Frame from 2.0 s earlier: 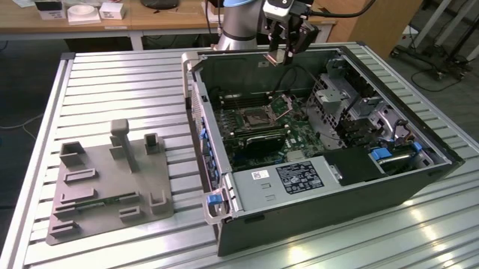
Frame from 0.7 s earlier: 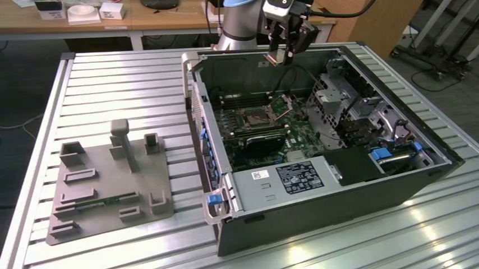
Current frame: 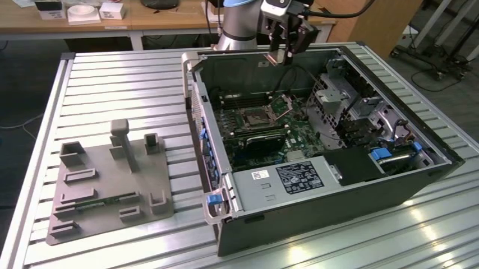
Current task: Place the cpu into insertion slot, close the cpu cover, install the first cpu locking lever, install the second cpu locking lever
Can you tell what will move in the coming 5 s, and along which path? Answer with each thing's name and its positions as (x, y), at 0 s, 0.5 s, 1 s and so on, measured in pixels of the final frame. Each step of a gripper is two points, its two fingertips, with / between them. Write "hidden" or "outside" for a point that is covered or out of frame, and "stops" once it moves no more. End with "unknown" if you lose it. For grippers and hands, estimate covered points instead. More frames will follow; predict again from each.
cpu chip: (276, 58) (276, 58) (276, 58) (276, 58) (276, 58) (276, 58) (275, 60) (274, 64) (273, 67) (271, 69) (270, 71)
gripper: (286, 68)/(275, 57) (286, 69)/(276, 57) (285, 69)/(276, 57) (285, 69)/(275, 58) (285, 69)/(275, 58) (285, 70)/(275, 58) (284, 72)/(274, 61) (283, 76)/(274, 64) (281, 79)/(274, 67) (279, 82)/(272, 70) (277, 83)/(270, 71)

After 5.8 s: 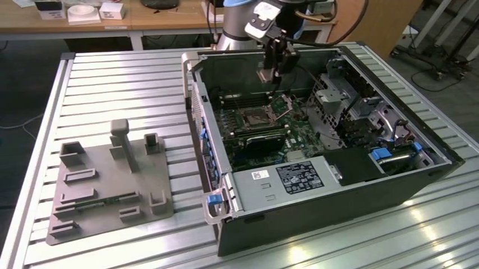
cpu chip: (268, 75) (267, 78) (266, 81) (265, 84) (264, 87) (263, 90) stops
gripper: (275, 87)/(268, 75) (274, 90)/(268, 78) (273, 93)/(267, 81) (272, 95)/(267, 83) (271, 97)/(266, 85) (271, 100)/(264, 88) stops

